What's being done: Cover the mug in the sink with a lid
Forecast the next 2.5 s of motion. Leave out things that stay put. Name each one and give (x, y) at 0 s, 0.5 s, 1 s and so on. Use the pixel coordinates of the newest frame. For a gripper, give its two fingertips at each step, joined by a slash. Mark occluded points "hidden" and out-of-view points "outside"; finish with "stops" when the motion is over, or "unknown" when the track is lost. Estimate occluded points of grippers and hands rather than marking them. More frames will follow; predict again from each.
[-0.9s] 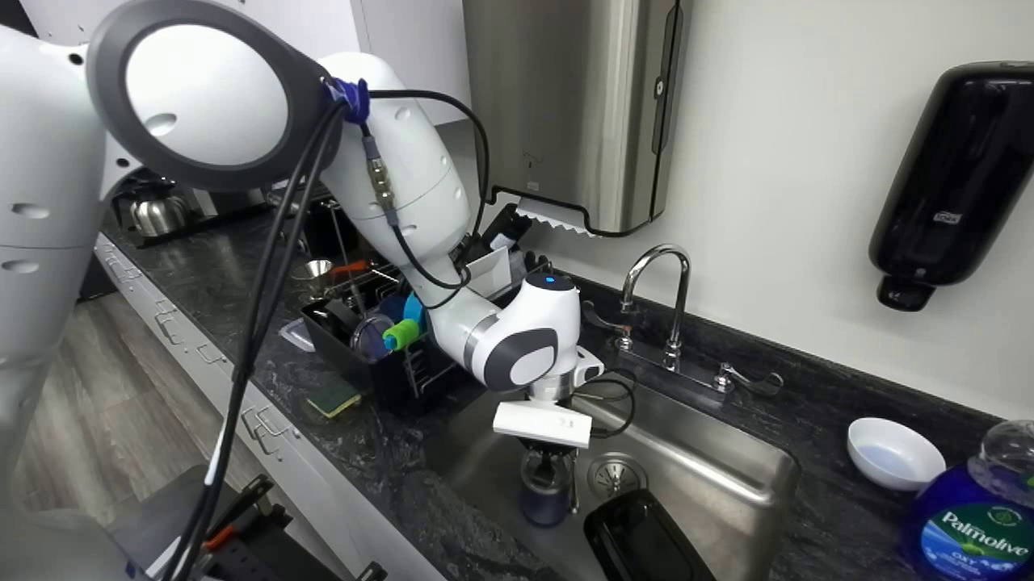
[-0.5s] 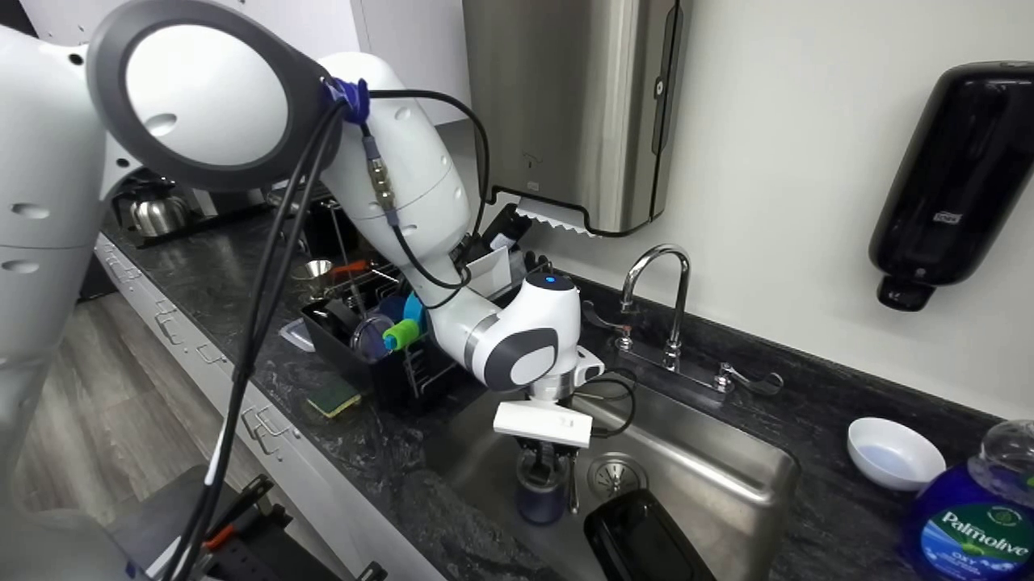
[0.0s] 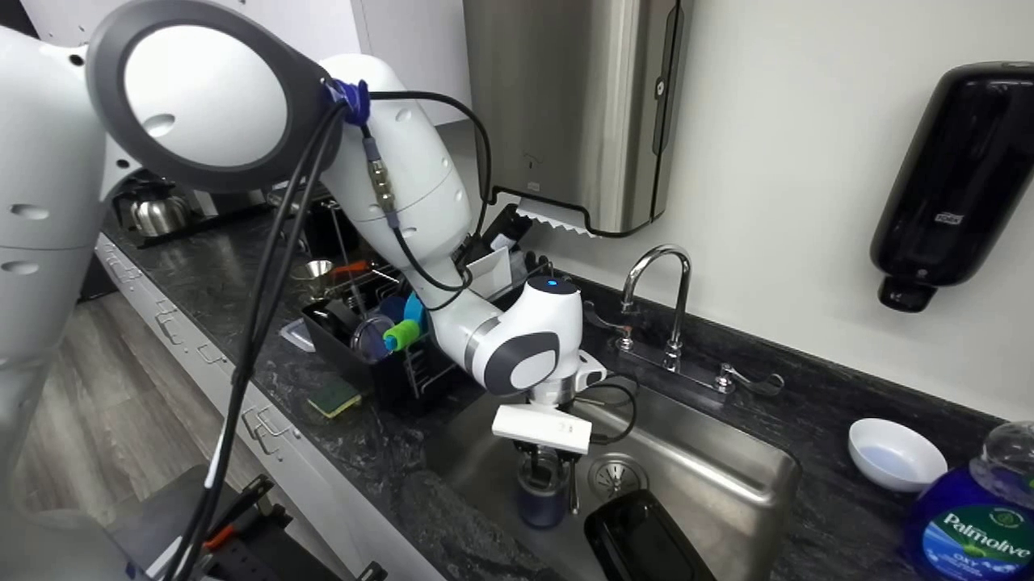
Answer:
gripper: (563, 471)/(539, 466) (573, 479)/(538, 470) (585, 469)/(535, 458) (586, 474)/(537, 457) (578, 478)/(530, 455) (578, 478)/(530, 456)

